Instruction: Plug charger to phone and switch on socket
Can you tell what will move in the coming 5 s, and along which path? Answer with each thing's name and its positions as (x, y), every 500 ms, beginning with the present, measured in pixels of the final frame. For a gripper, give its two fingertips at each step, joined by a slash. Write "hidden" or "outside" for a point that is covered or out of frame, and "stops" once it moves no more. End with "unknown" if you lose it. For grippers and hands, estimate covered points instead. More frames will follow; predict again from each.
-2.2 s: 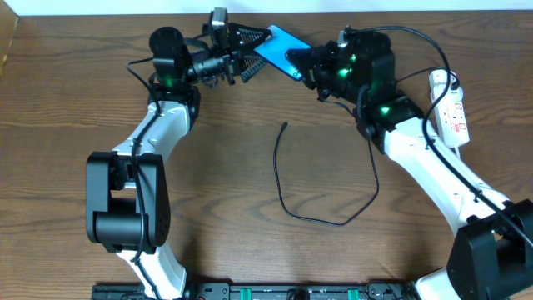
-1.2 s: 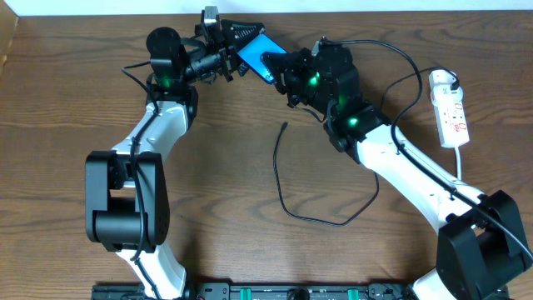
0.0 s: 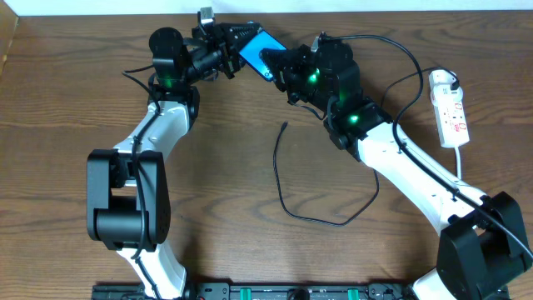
blue Galaxy smartphone: (261, 52) (259, 49) (258, 48) (231, 59) (203, 64) (193, 62) (192, 61) (192, 61) (193, 63) (195, 70) (202, 75)
black charging cable: (350, 157) (350, 157) (350, 157) (350, 157) (350, 157) (350, 157) (350, 157) (347, 155) (344, 153) (341, 154) (335, 154)
robot's left gripper: (261, 33)/(260, 27) (260, 30)/(260, 28) (257, 28)/(257, 26) (234, 42)/(234, 42) (199, 42)/(198, 41) (188, 40)/(188, 39) (188, 40)/(187, 39) (188, 40)/(187, 39) (188, 40)/(188, 39) (194, 50)/(194, 49) (210, 55)/(210, 54)
robot's right gripper: (263, 53)/(263, 53) (263, 52)/(264, 58) (262, 51)/(266, 65) (310, 57)/(327, 82) (296, 100)/(317, 104) (280, 120)/(292, 124) (271, 127)/(281, 132) (269, 127)/(269, 127) (244, 117)/(244, 117) (249, 122)/(249, 122) (232, 130)/(232, 130)

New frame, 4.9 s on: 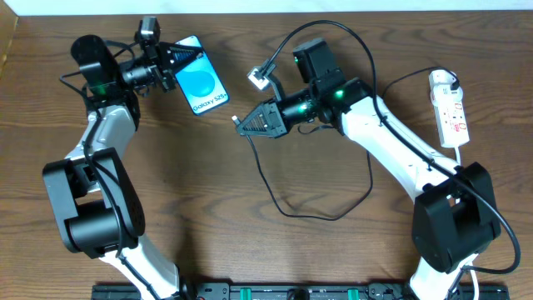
blue Galaxy smartphone: (200, 75) (206, 75) (206, 69) (205, 62) (205, 63) (206, 64) (210, 65) (210, 65) (208, 63) (207, 60) (205, 58)
black charging cable: (336, 154) (332, 152) (329, 150) (327, 148) (329, 148) (328, 148) (328, 148) (328, 148) (326, 145) stops
robot's left gripper: (205, 54)/(204, 54) (211, 54)/(210, 53) (207, 44)/(207, 43) (206, 39)/(206, 39) (206, 40)/(206, 39) (208, 40)/(207, 40) (214, 43)/(213, 42) (213, 43)/(213, 42) (212, 40)/(211, 40) (209, 38)/(209, 37) (208, 36)/(208, 35)
robot's right gripper: (235, 130)/(235, 130) (230, 126)/(230, 126) (226, 121)/(226, 121) (223, 117)/(223, 117) (228, 115)/(228, 115) (227, 117)/(227, 117) (227, 117)/(227, 117) (227, 115)/(227, 115) (225, 110)/(225, 110) (222, 105)/(222, 105) (221, 101)/(221, 101)

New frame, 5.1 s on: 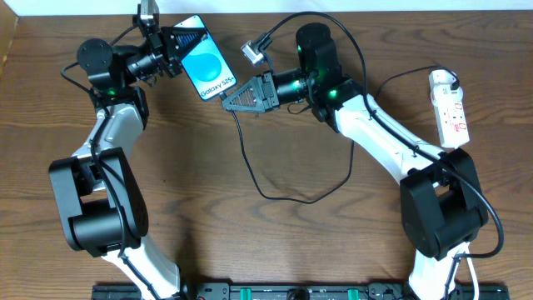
blue Galaxy smartphone: (205, 58) (205, 59) (206, 67) (228, 84) (248, 92) (259, 92) (267, 96) (269, 113) (266, 128) (259, 128) (255, 133)
black charging cable: (324, 142) (324, 142) (321, 146) (328, 154) (337, 158) (344, 157) (351, 158) (355, 166) (353, 174) (346, 175) (343, 176)
robot's left gripper: (207, 35)/(207, 35) (207, 35)/(206, 35) (211, 45)/(211, 45) (234, 63)/(234, 62) (259, 74)/(259, 74) (260, 72)/(260, 71) (274, 80)/(274, 79) (267, 101)/(268, 100) (266, 112)/(267, 112) (265, 110)/(266, 110) (265, 120)/(266, 120)
robot's right gripper: (220, 100)/(220, 100) (220, 99)/(220, 99) (230, 88)/(232, 90) (260, 77)/(265, 82) (288, 97)/(303, 100) (335, 85)/(358, 86) (339, 90)/(364, 90) (339, 91)/(364, 91) (339, 92)/(364, 91) (339, 93)/(364, 92) (332, 95)/(358, 93)

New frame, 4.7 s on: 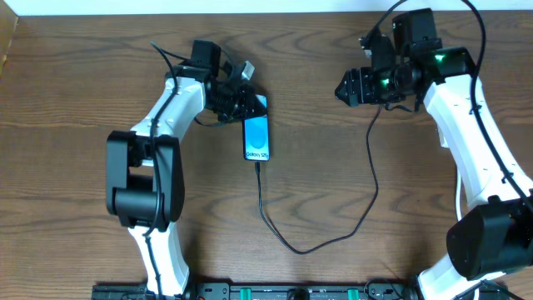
blue Galaxy smartphone: (256, 127) (254, 136) (252, 143) (245, 143) (241, 141) (241, 141) (244, 139) stops
robot's left gripper: (265, 113)/(266, 113) (265, 124)/(266, 124) (258, 130)/(270, 125) (249, 130)/(267, 124) (242, 128)/(266, 121) (240, 128)/(264, 123) (240, 128)/(266, 125) (226, 126)/(254, 124) (209, 121)/(238, 117) (157, 82)/(199, 72) (157, 82)/(199, 72)
robot's right gripper: (336, 94)/(361, 92) (332, 96)/(357, 93) (332, 96)/(357, 93) (332, 95)/(357, 93) (332, 97)/(358, 95) (332, 97)/(358, 95) (332, 97)/(358, 94) (332, 97)/(358, 94) (333, 97)/(358, 94) (352, 93)/(358, 92) (363, 91)/(367, 90)

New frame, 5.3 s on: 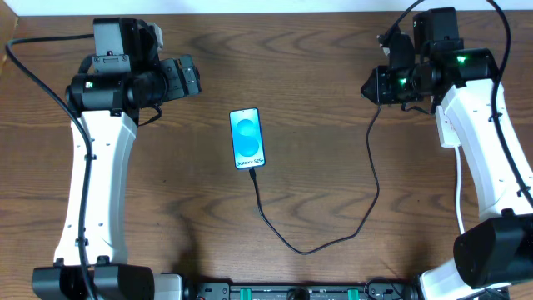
robot's right gripper: (363, 91)/(369, 91) (385, 88)/(390, 88) (468, 72)/(468, 72) (467, 91)/(467, 91) (462, 98)/(462, 98) (461, 99)/(461, 99) (455, 104)/(455, 104) (453, 104)/(453, 104) (452, 104)/(452, 104) (451, 105)/(451, 105) (450, 109)/(450, 109)

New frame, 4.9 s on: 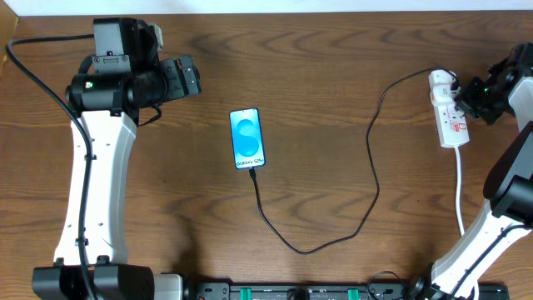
robot's right gripper: (450, 109)/(450, 109) (454, 106)/(454, 106) (519, 74)/(522, 77) (446, 104)/(485, 114) (444, 141)/(494, 154) (444, 142)/(495, 154) (444, 142)/(495, 154) (445, 141)/(496, 154) (447, 80)/(504, 80) (415, 136)/(470, 130) (387, 166)/(435, 155)

